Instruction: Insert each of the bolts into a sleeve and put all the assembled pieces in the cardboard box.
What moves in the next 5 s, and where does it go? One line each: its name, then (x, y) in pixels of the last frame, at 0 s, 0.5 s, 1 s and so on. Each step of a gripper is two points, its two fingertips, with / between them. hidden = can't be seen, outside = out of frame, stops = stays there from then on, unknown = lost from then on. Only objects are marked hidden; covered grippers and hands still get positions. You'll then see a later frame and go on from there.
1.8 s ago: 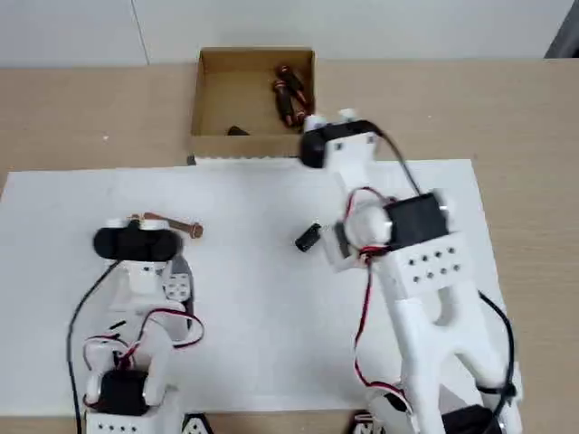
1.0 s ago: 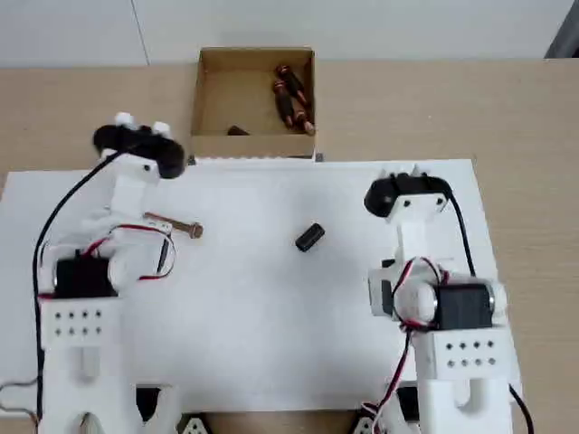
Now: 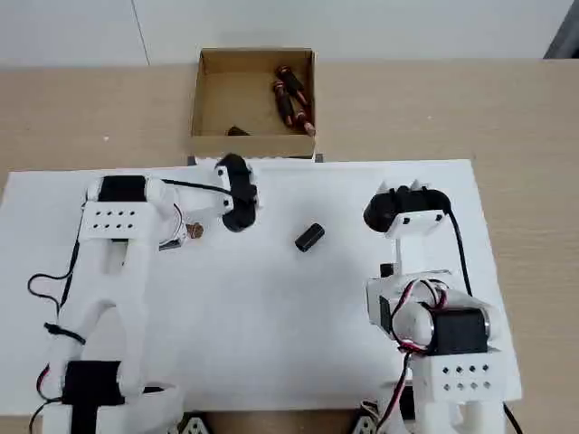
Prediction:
copper bolt: (174, 224) (174, 225) (174, 226) (174, 226) (193, 219) (226, 208) (234, 192) (223, 200) (218, 226) (219, 234) (224, 231)
black sleeve: (389, 277) (389, 274) (389, 270) (389, 269) (394, 264) (402, 258) (409, 269) (396, 267) (346, 256) (308, 255) (282, 260)
left gripper: (157, 213)/(157, 241) (163, 214)/(162, 240) (170, 215)/(167, 239) (175, 218)/(172, 235) (195, 213)/(196, 224) (226, 201)/(231, 211) (234, 182)/(244, 189) (220, 182)/(233, 185) (207, 207)/(221, 211) (204, 217)/(218, 219) (207, 215)/(221, 216)
right gripper: (379, 282)/(399, 280) (379, 280)/(399, 278) (379, 277)/(399, 275) (379, 276)/(399, 274) (383, 272)/(404, 270) (390, 265)/(413, 264) (394, 268)/(419, 266) (381, 257)/(406, 254) (332, 250)/(354, 242) (297, 253)/(316, 241) (272, 262)/(291, 246)

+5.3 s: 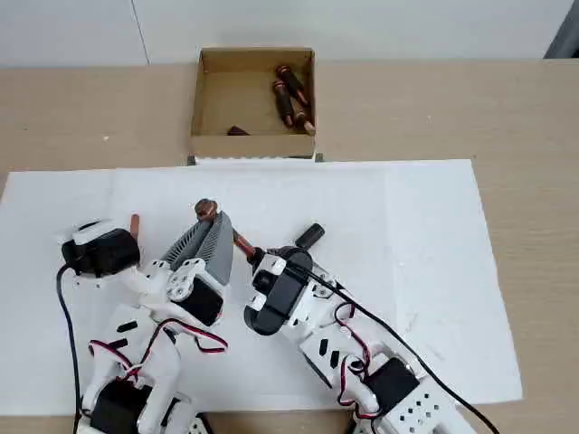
copper bolt: (227, 230) (235, 234) (250, 247) (264, 260) (277, 260) (290, 250) (331, 231) (329, 167) hidden hidden hidden
black sleeve: (267, 263) (268, 260) (269, 260) (271, 262) (277, 260) (289, 249) (330, 230) (328, 167) (304, 123) (278, 87) (275, 91)
left gripper: (209, 214)/(223, 213) (217, 220)/(232, 218) (233, 234)/(248, 233) (247, 249)/(261, 250) (231, 239)/(262, 241) (194, 223)/(215, 224) (172, 228)/(180, 229) (174, 233)/(182, 234) (177, 234)/(185, 235) stops
right gripper: (258, 268)/(275, 250) (258, 265)/(275, 247) (259, 264)/(276, 246) (259, 264)/(276, 245) (263, 258)/(280, 241) (276, 251)/(295, 237) (316, 231)/(339, 224) (312, 172)/(339, 167) (291, 130)/(314, 125) (269, 93)/(288, 89) (265, 98)/(289, 91)

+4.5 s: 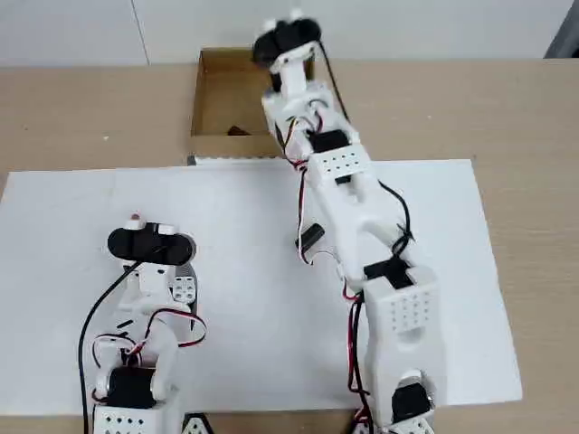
black sleeve: (278, 87) (275, 91) (273, 99) (269, 113) (266, 127) stops
black sleeve: (309, 237) (309, 237) (309, 237) (309, 237) (309, 237) (309, 238) (309, 238) (305, 237) (298, 230) (318, 224) (349, 250)
left gripper: (180, 236)/(188, 237) (180, 236)/(188, 237) (180, 236)/(188, 237) (180, 236)/(188, 237) (180, 236)/(188, 237) (180, 236)/(188, 237) (180, 236)/(188, 237) (180, 236)/(188, 237) (180, 236)/(188, 237) (157, 232)/(166, 233) (124, 235)/(134, 234)
right gripper: (269, 93)/(288, 89) (265, 98)/(289, 91) (269, 113)/(296, 106) (286, 143)/(313, 140) (303, 174)/(330, 175) (294, 185)/(327, 195) (286, 196)/(324, 215) (280, 208)/(318, 233) (283, 212)/(308, 226) (306, 210)/(329, 220) (341, 233)/(362, 243)

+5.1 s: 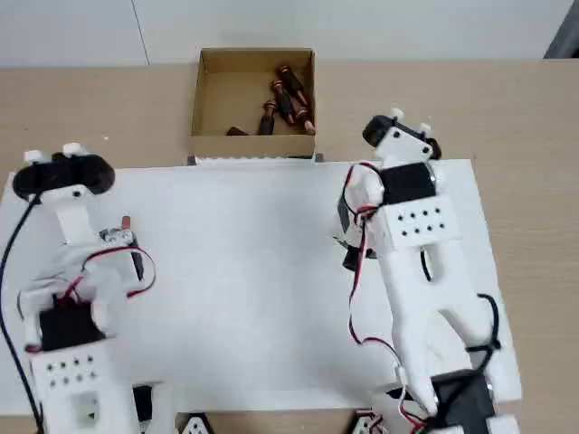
copper bolt: (124, 245) (124, 245) (124, 245) (124, 245) (124, 245) (124, 245) (124, 243) (124, 240) (124, 237) (128, 241) (139, 260)
black sleeve: (356, 255) (370, 256) (378, 254) (376, 246) (375, 238) (367, 244) (363, 247) (363, 247) (363, 248) (365, 257) (364, 257)
left gripper: (118, 235)/(128, 234) (109, 232)/(130, 231) (104, 233)/(132, 233) (102, 241)/(132, 243) (101, 249)/(132, 252) (112, 252)/(132, 256) (120, 251)/(132, 251) (126, 248)/(133, 242) (131, 244)/(134, 232) (135, 249)/(135, 231) (144, 252)/(145, 208)
right gripper: (348, 238)/(369, 248) (362, 241)/(383, 251) (370, 240)/(390, 250) (368, 233)/(389, 243) (366, 227)/(387, 236) (359, 233)/(379, 242) (355, 236)/(375, 244) (355, 237)/(375, 245) (355, 237)/(375, 245) (356, 244)/(376, 253) (356, 244)/(376, 253)

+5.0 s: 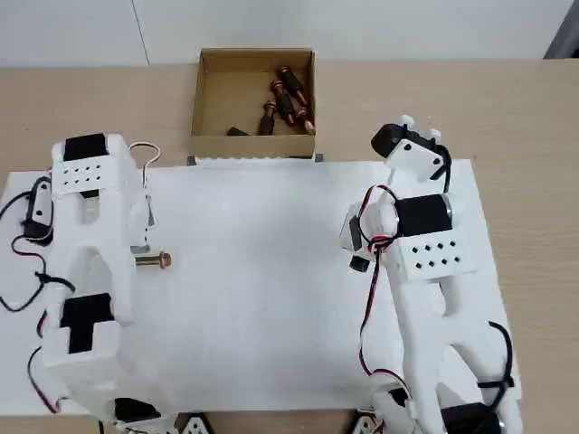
copper bolt: (139, 261) (139, 261) (139, 261) (139, 261) (139, 261) (139, 261) (143, 255) hidden (207, 195) (199, 206) (198, 216)
black sleeve: (364, 257) (364, 257) (364, 257) (364, 257) (364, 257) (364, 257) (364, 257) (366, 249) hidden (390, 257) (346, 257)
left gripper: (145, 252)/(146, 206) (122, 232)/(163, 219) (109, 219)/(148, 236) (122, 219)/(137, 256) (137, 224)/(142, 264) (145, 243)/(149, 275) (150, 245)/(153, 259) (180, 215)/(187, 226) (200, 184)/(214, 190) (192, 186)/(209, 189) (186, 199)/(203, 199)
right gripper: (356, 244)/(376, 253) (356, 244)/(376, 253) (356, 244)/(376, 253) (356, 244)/(376, 253) (356, 244)/(376, 253) (356, 244)/(376, 253) (356, 244)/(376, 253) (358, 237)/(379, 245) (371, 251)/(394, 256) (371, 247)/(396, 247) (327, 249)/(352, 241)

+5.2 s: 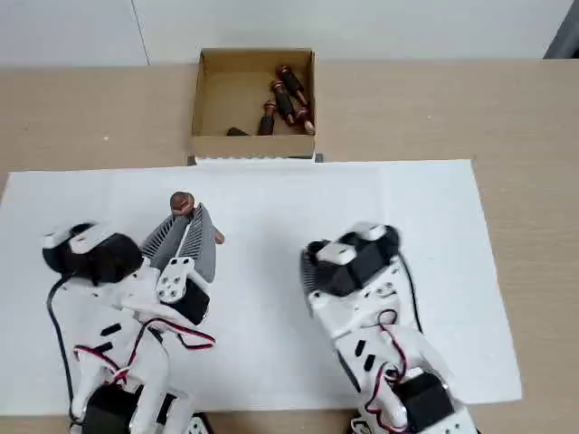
copper bolt: (198, 219) (222, 233) (246, 247) (270, 261) (273, 266) (276, 271) (284, 272) (311, 256) (329, 240) (320, 201) (301, 157)
black sleeve: (324, 257) (310, 262) (296, 268) (282, 273) (281, 273) (279, 274) (283, 271) (310, 255) (327, 238) (318, 199) (299, 156)
left gripper: (185, 205)/(202, 203) (209, 219)/(225, 218) (233, 233)/(249, 232) (256, 247)/(272, 247) (245, 240)/(260, 241) (233, 234)/(248, 235) (220, 229)/(233, 231) (198, 231)/(208, 233) (186, 233)/(194, 235) stops
right gripper: (306, 251)/(329, 241) (291, 256)/(313, 243) (276, 261)/(296, 245) (261, 266)/(280, 247) (259, 265)/(278, 247) (257, 265)/(276, 247) (261, 261)/(280, 244) (289, 243)/(312, 231) (308, 225)/(332, 215) (297, 187)/(322, 177) (278, 146)/(303, 137)

